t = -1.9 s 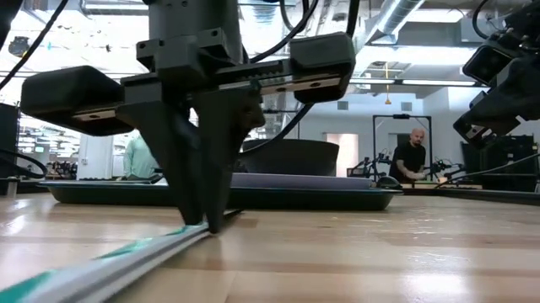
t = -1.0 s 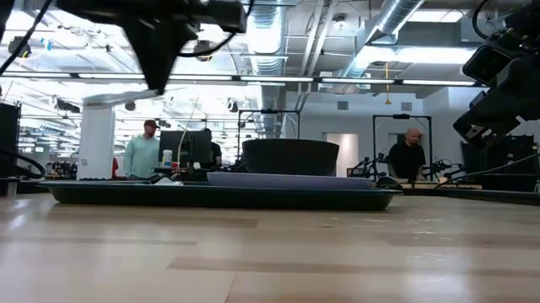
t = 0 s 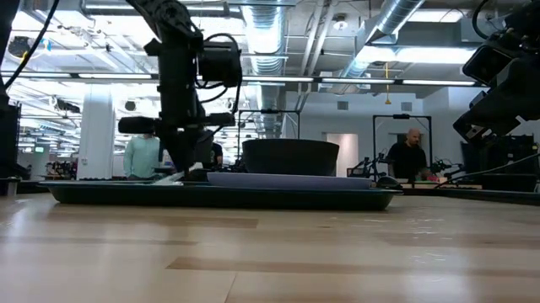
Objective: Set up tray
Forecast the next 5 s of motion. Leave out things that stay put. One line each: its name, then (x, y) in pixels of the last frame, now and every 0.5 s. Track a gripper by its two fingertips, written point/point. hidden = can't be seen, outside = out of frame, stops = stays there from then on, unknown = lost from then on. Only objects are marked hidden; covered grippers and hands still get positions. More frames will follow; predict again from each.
robot's left gripper: (181, 172)/(181, 172) (178, 183)/(179, 183) (199, 161)/(199, 161) (233, 116)/(233, 116) (239, 106)/(239, 106) (240, 100)/(240, 100) (242, 96)/(242, 96) (243, 81)/(243, 81) outside (167, 1)/(167, 1) (138, 26)/(138, 26)
robot's right gripper: (474, 115)/(468, 121) (474, 116)/(468, 121) (474, 115)/(468, 121) (474, 115)/(468, 121) (473, 113)/(466, 119) (461, 53)/(454, 59) (461, 22)/(454, 29) stops

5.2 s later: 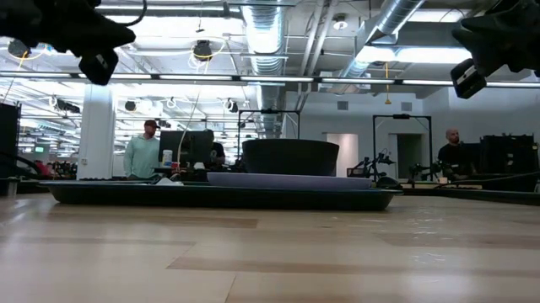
robot's left gripper: (134, 35)/(134, 35) (118, 41)/(118, 41) (114, 54)/(114, 54) (132, 62)/(132, 62) (135, 60)/(135, 60) (147, 87)/(147, 87) stops

